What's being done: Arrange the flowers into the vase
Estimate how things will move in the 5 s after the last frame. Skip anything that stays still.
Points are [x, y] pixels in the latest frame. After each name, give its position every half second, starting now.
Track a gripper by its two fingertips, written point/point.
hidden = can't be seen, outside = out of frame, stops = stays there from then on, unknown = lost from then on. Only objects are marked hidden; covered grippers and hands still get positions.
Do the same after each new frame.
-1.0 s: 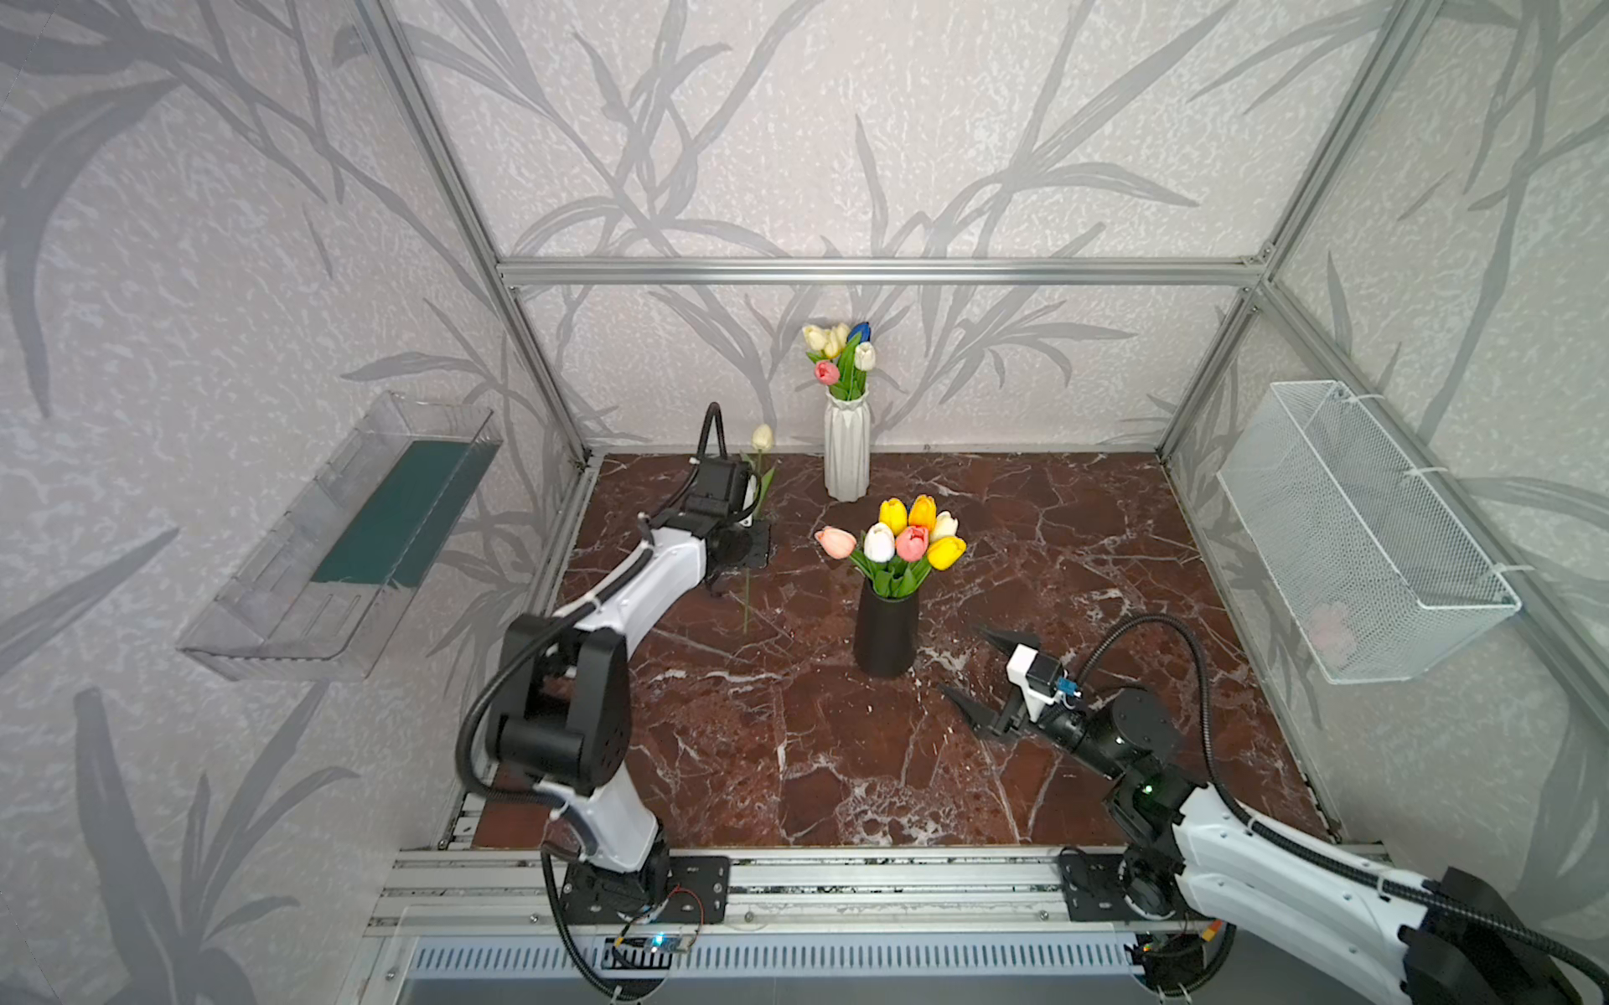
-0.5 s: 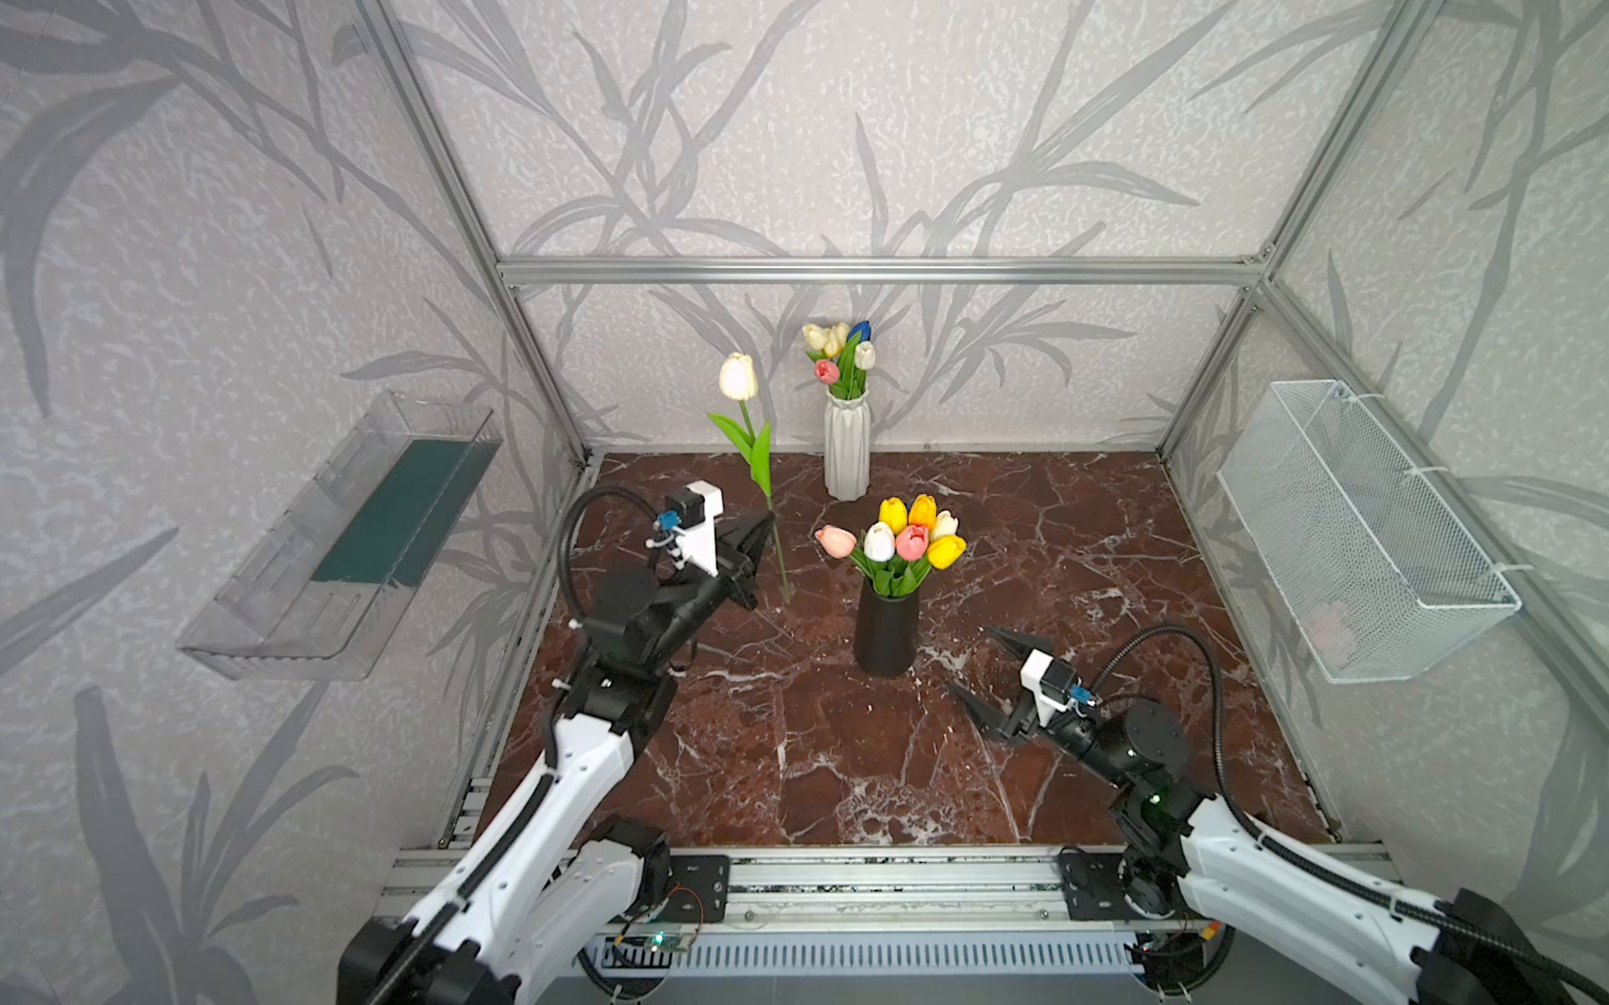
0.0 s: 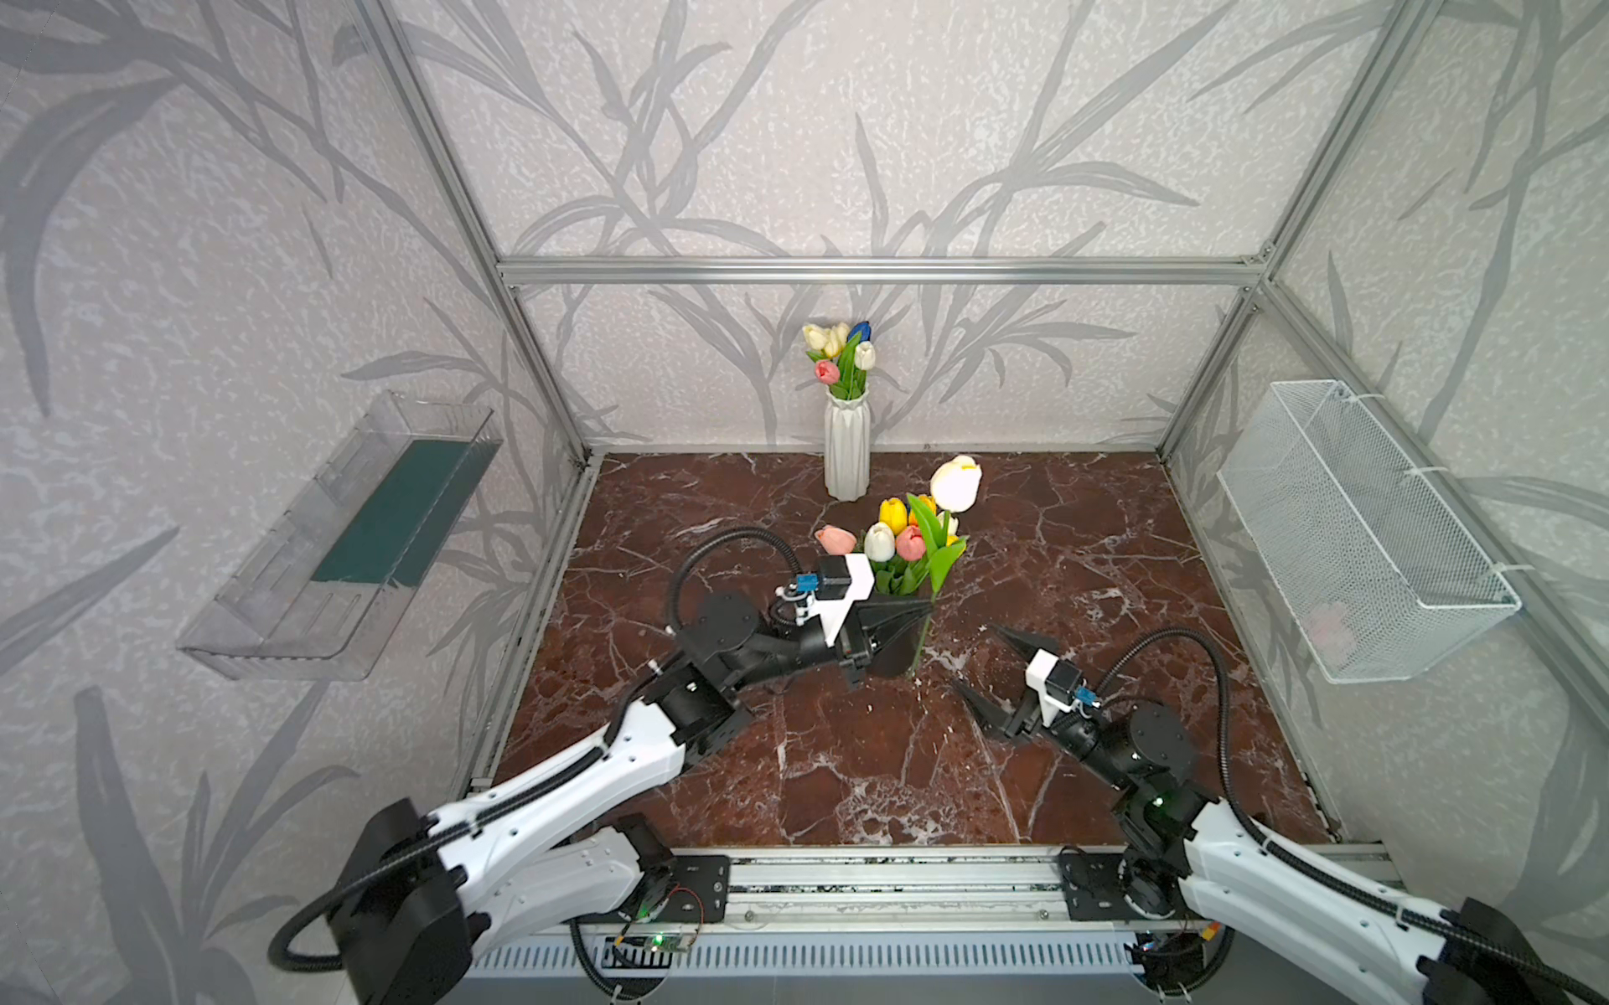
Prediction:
white tulip with green stem: [938, 550] [923, 516] [908, 482] [904, 479] [912, 488] [921, 493] [923, 497] [934, 520] [958, 560] [955, 559] [943, 557]
robot's left gripper: [929, 605]/[929, 605] [916, 538]/[916, 538] [903, 519]/[903, 519] [901, 527]/[901, 527] [909, 541]/[910, 541] [915, 538]/[915, 538] [910, 542]/[910, 542] [901, 542]/[913, 559] [881, 537]/[897, 555] [830, 540]/[855, 569] [828, 568]/[851, 592]
robot's right gripper: [954, 679]/[988, 628] [953, 681]/[987, 630] [952, 681]/[986, 630] [952, 681]/[986, 630] [951, 682]/[984, 631] [951, 683]/[984, 632] [951, 683]/[984, 632] [950, 684]/[983, 632] [946, 666]/[973, 626] [918, 597]/[938, 575] [912, 579]/[919, 571]

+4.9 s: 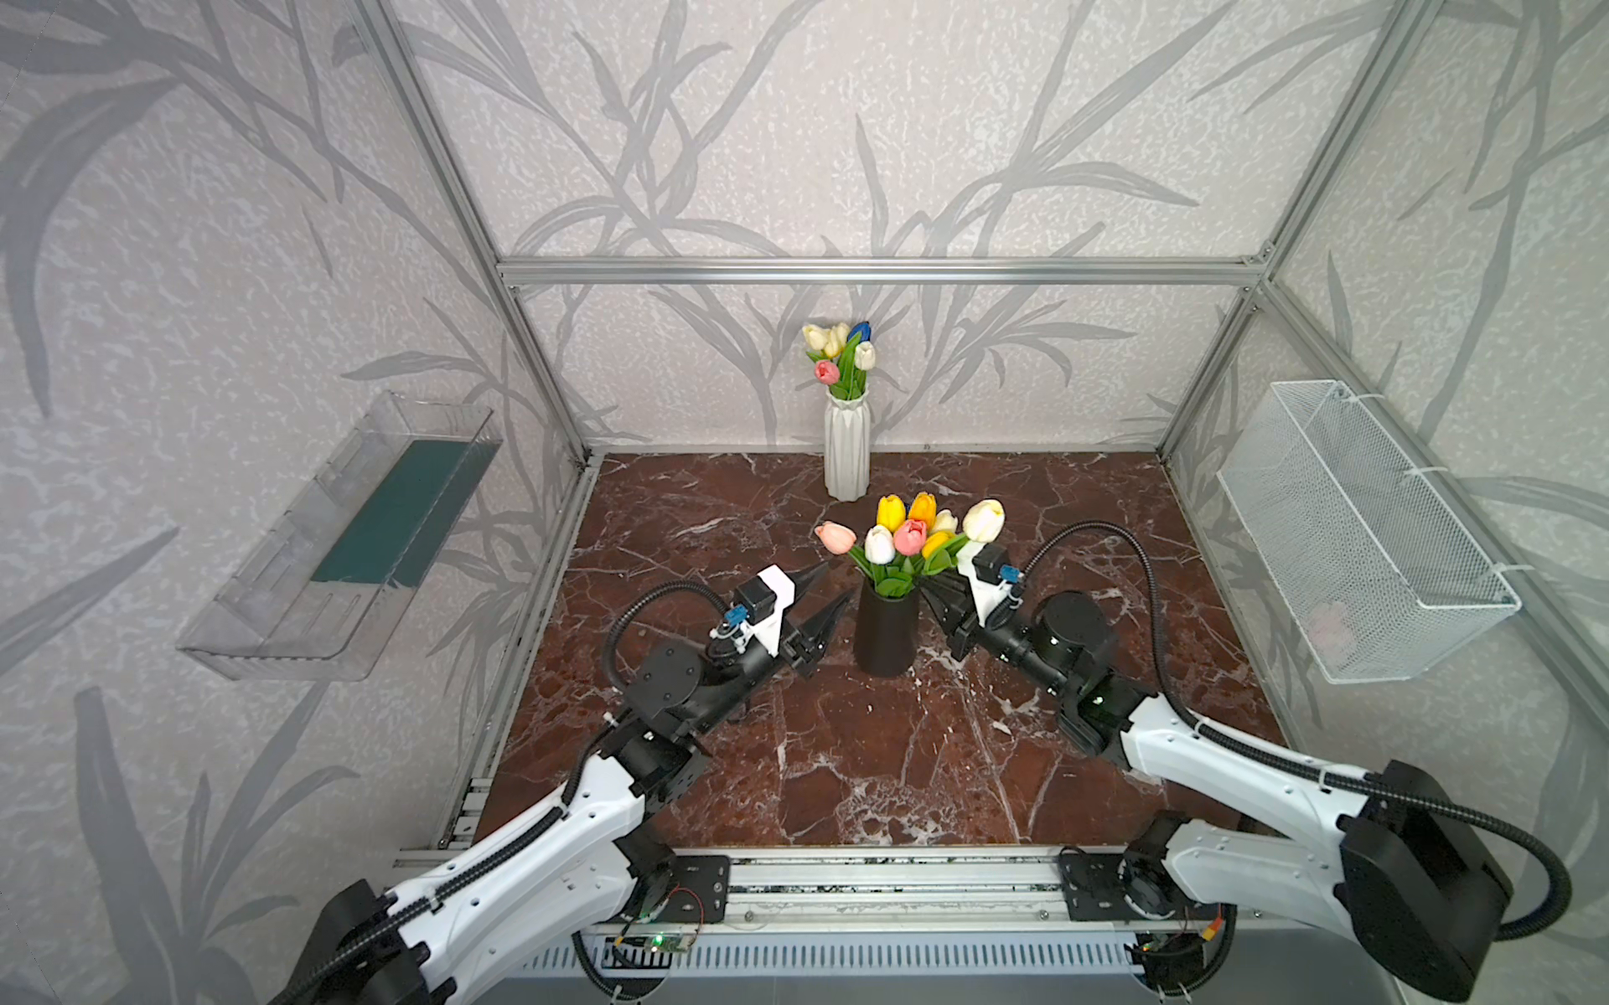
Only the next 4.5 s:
white tulip with green stem: [945, 555] [931, 564] [920, 570] [920, 570] [909, 561] [927, 526] [955, 443] [941, 399] [940, 383] [943, 384]
black vase: [885, 628] [885, 628] [885, 628] [885, 628] [879, 624] [897, 591] [928, 510] [919, 470] [917, 455] [918, 455]
robot's left gripper: [830, 568]/[854, 592] [819, 570]/[845, 593] [821, 572]/[847, 593] [801, 586]/[831, 606] [788, 589]/[835, 620] [784, 587]/[831, 616] [785, 587]/[831, 617] [788, 590]/[833, 619] [778, 578]/[831, 607] [661, 548]/[730, 539]
robot's right gripper: [913, 579]/[921, 571] [903, 589]/[908, 583] [892, 603]/[905, 587] [897, 643]/[930, 600] [862, 627]/[898, 584] [876, 597]/[909, 562] [913, 488]/[949, 466] [899, 445]/[933, 424] [907, 459]/[947, 434] [946, 506]/[1000, 484]

